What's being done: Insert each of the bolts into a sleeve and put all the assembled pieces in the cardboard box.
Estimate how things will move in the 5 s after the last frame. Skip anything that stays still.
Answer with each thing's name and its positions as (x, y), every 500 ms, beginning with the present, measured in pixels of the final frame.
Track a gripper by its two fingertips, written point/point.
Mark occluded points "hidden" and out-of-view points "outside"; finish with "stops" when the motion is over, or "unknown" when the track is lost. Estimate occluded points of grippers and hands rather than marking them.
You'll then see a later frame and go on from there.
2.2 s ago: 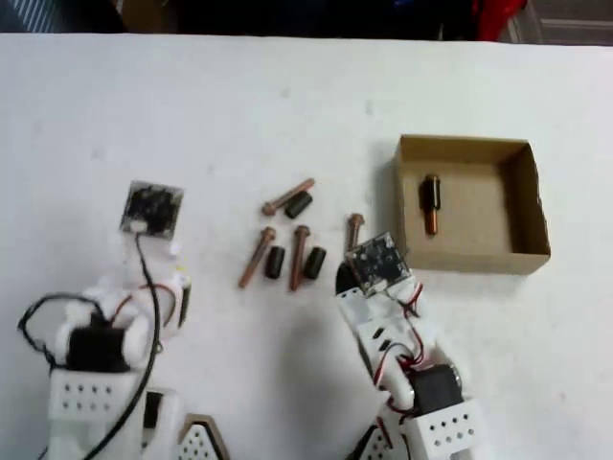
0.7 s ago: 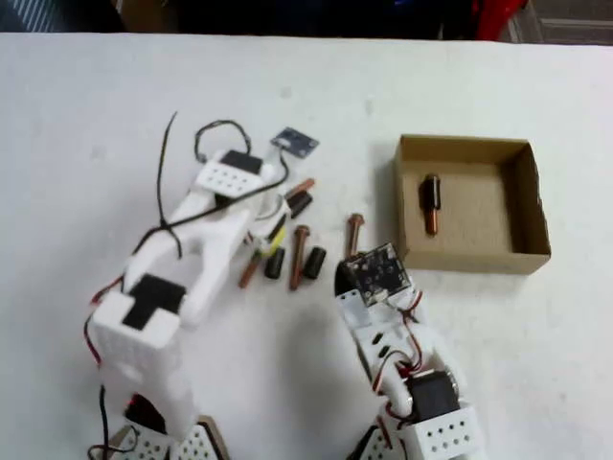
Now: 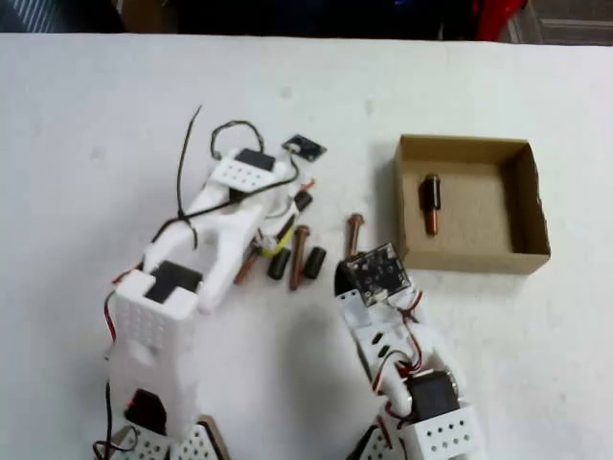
copper bolt: (254, 254) (255, 251) (250, 202) (247, 186) (257, 164) (271, 174) (278, 181) (282, 182) (287, 186) (287, 190) (287, 194)
black sleeve: (357, 266) (355, 262) (340, 254) (324, 247) (312, 239) (304, 237) stops
left gripper: (247, 244)/(264, 253) (252, 241)/(264, 249) (252, 182)/(267, 188) (245, 167)/(261, 172) (250, 154)/(269, 157) (263, 166)/(285, 170) (270, 174)/(293, 178) (274, 176)/(298, 179) (278, 180)/(303, 183) (278, 184)/(303, 187) (279, 188)/(303, 191)
right gripper: (341, 262)/(360, 252) (340, 253)/(357, 244) (326, 243)/(344, 234) (309, 236)/(327, 226) (297, 229)/(316, 217) (291, 228)/(309, 218) stops

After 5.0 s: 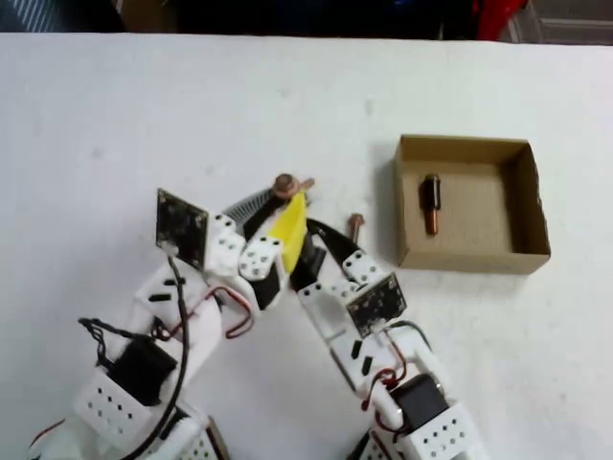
copper bolt: (287, 194) (287, 194) (292, 206) (295, 215) (296, 217) (299, 232) (301, 239) (327, 235) (360, 230) (393, 224) (430, 199)
black sleeve: (302, 239) (302, 239) hidden hidden hidden (298, 235) hidden hidden hidden (394, 233) hidden
left gripper: (279, 188)/(303, 191) (279, 188)/(303, 191) (284, 199)/(305, 205) (287, 210)/(309, 215) (287, 212)/(309, 217) (284, 203)/(319, 218) (275, 191)/(321, 210) (249, 196)/(285, 210) (218, 207)/(240, 213) (188, 218)/(194, 217) (185, 235)/(191, 235)
right gripper: (288, 230)/(306, 219) (288, 230)/(306, 219) (288, 232)/(306, 221) (287, 233)/(306, 223) (286, 234)/(306, 223) (286, 234)/(306, 223) (286, 234)/(306, 223) (313, 230)/(334, 219) (346, 225)/(369, 215) (379, 219)/(403, 210) (419, 190)/(441, 185)

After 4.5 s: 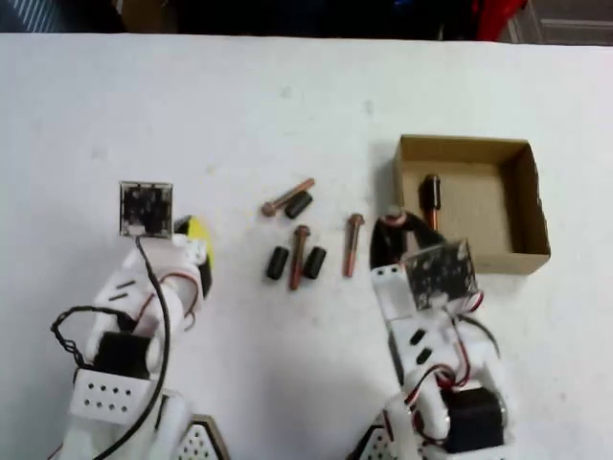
copper bolt: (393, 224) (430, 199) (461, 178) hidden hidden hidden (424, 199) hidden (424, 199) stops
black sleeve: (394, 233) hidden hidden hidden hidden (443, 184) (429, 188) hidden (423, 190) stops
copper bolt with black sleeve: (432, 203) (432, 203) (431, 203) (424, 205) (417, 206) (413, 207) (413, 207) (413, 207) hidden hidden hidden
left gripper: (188, 218)/(194, 217) (185, 235)/(191, 235) (182, 249)/(188, 250) (183, 252)/(189, 252) (183, 255)/(190, 254) (184, 257)/(191, 256) (184, 258)/(191, 257) (186, 259)/(192, 259) (188, 260)/(193, 260) (186, 260)/(192, 260) (183, 259)/(189, 260)
right gripper: (379, 219)/(403, 210) (419, 190)/(441, 185) (450, 167)/(471, 166) (445, 171)/(468, 171) (439, 175)/(465, 176) (435, 164)/(463, 166) (434, 132)/(463, 132) (412, 141)/(440, 135) (368, 189)/(392, 179) (340, 223)/(362, 213) (325, 242)/(348, 232)

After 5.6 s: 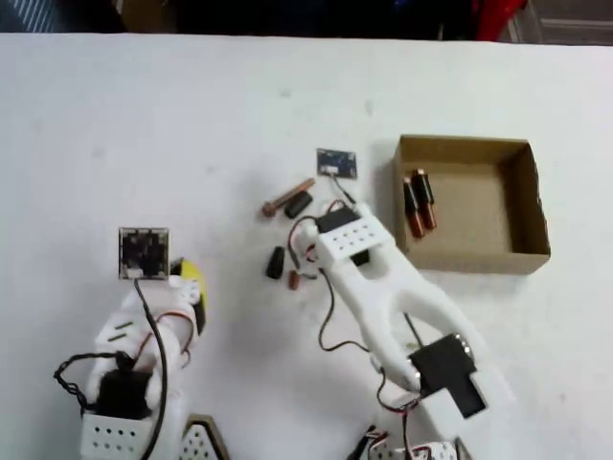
right gripper: (306, 265)/(330, 256) (312, 266)/(336, 256) (318, 267)/(341, 258) (323, 268)/(346, 262) (325, 268)/(348, 264) (328, 268)/(349, 263) (333, 263)/(351, 256) (336, 248)/(354, 241) (339, 234)/(358, 226) (339, 220)/(358, 210) (348, 243)/(368, 233)

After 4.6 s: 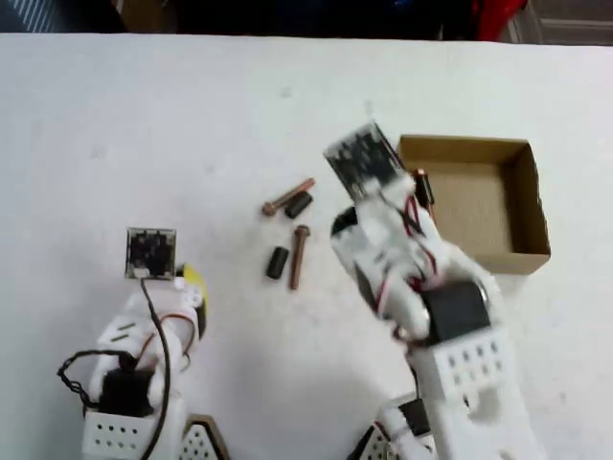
copper bolt: (298, 257) (298, 257) (298, 257) (298, 257) (298, 257) (298, 257) (297, 257) (295, 256) (293, 245) (293, 220) (292, 196)
left gripper: (181, 264)/(187, 264) (166, 263)/(173, 264) (151, 249)/(161, 250) (202, 246)/(217, 246) (266, 228)/(284, 232) (285, 234)/(307, 240) (288, 240)/(307, 247) (290, 239)/(307, 245) (293, 227)/(306, 233) (294, 199)/(308, 206) (295, 171)/(310, 179)
right gripper: (338, 218)/(358, 207) (351, 249)/(371, 240) (354, 249)/(374, 241) (346, 251)/(366, 243) (351, 246)/(374, 240) (351, 248)/(373, 241) (351, 248)/(373, 241) (351, 248)/(373, 241) (349, 249)/(371, 242) (346, 251)/(367, 244) (344, 254)/(364, 245)

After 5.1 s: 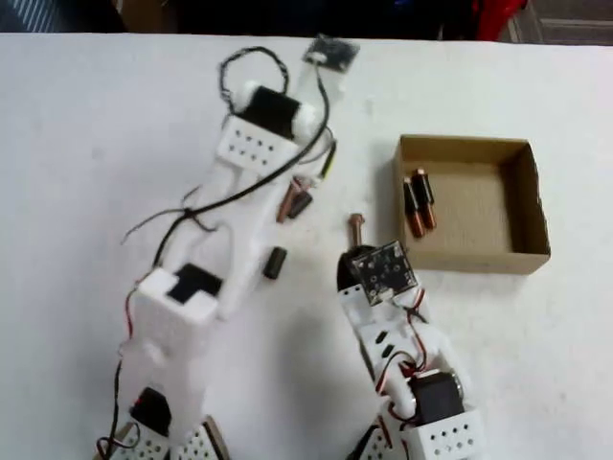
copper bolt: (292, 191) (283, 173) (269, 189) (278, 181) (294, 179) (296, 192) (295, 199) (294, 205) (293, 212) (297, 227) (297, 227)
black sleeve: (358, 263) (346, 257) (327, 250) (311, 245) (309, 241) (308, 240) (308, 240) (305, 241) (302, 243) stops
left gripper: (295, 166)/(310, 173) (284, 156)/(300, 163) (272, 171)/(288, 177) (272, 169)/(292, 173) (285, 166)/(308, 173) (286, 181)/(312, 188) (285, 188)/(311, 195) (283, 194)/(309, 200) (282, 203)/(307, 208) (286, 220)/(310, 225) (286, 219)/(310, 224)
right gripper: (343, 254)/(363, 245) (329, 248)/(350, 239) (310, 242)/(331, 231) (295, 238)/(316, 226) (294, 231)/(314, 220) (294, 230)/(314, 218) (293, 231)/(313, 219) (291, 232)/(311, 221) (288, 235)/(309, 224) stops

